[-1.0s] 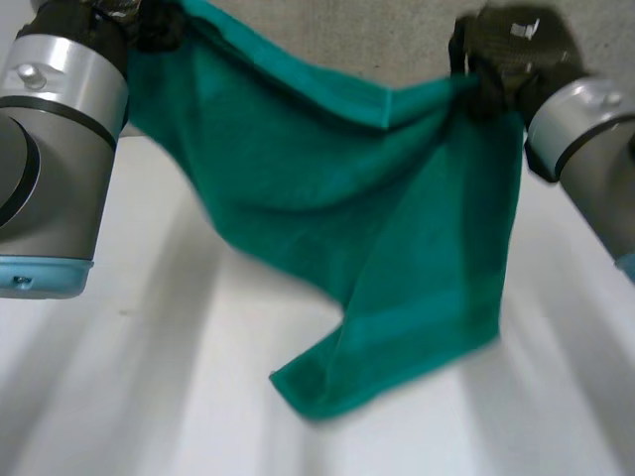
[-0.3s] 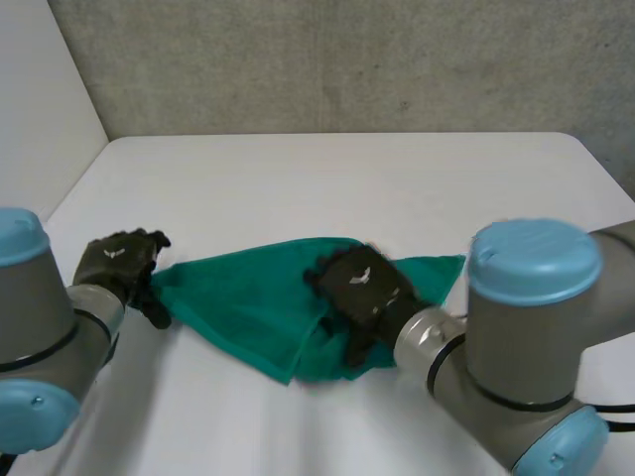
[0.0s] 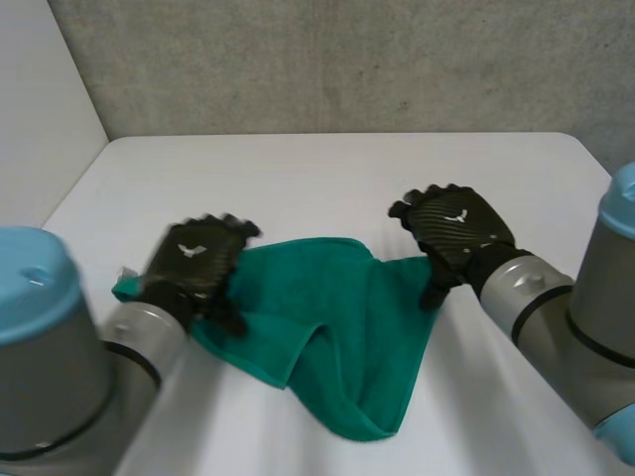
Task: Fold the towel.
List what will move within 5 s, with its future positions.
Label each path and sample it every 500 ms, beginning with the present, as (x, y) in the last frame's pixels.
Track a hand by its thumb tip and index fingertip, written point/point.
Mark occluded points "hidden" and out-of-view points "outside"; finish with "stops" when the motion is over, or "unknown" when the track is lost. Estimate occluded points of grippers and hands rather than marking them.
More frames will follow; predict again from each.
green towel: (308, 317) (312, 317) (293, 264) (303, 236) (322, 319) (332, 64) (334, 224) (338, 252) stops
left robot hand: (241, 330)/(257, 232) (293, 344)/(302, 297) (232, 194)/(238, 164) (167, 96)/(161, 67) (195, 308)/(203, 278) outside (180, 282)/(186, 254) (171, 291)/(178, 259) (144, 281)/(151, 251) (112, 266)/(119, 238) (81, 251)/(88, 226)
right robot hand: (427, 304)/(393, 212) (470, 346)/(437, 261) (438, 345)/(400, 261) (462, 211)/(454, 186) (526, 311)/(468, 260) outside (470, 309)/(446, 270) (500, 318)/(488, 284) (532, 311)/(514, 274) (563, 299)/(534, 258) (594, 288)/(554, 241)

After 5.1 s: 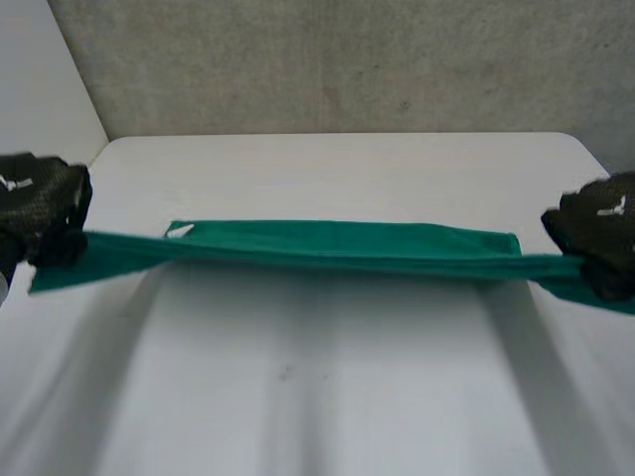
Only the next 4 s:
green towel: (339, 253) (341, 136) (338, 118) (337, 247) (347, 296) (355, 273) (355, 277) (381, 279) (425, 284)
left robot hand: (74, 248)/(81, 223) outside outside (146, 282)/(155, 251) (136, 328)/(159, 290) (207, 235)/(223, 190) (215, 249)/(236, 171) (205, 268)/(222, 180) (202, 288)/(214, 195)
right robot hand: (600, 286)/(558, 238) outside outside (528, 293)/(501, 253) (578, 315)/(536, 275) (527, 258)/(507, 216) (533, 278)/(509, 204) outside outside

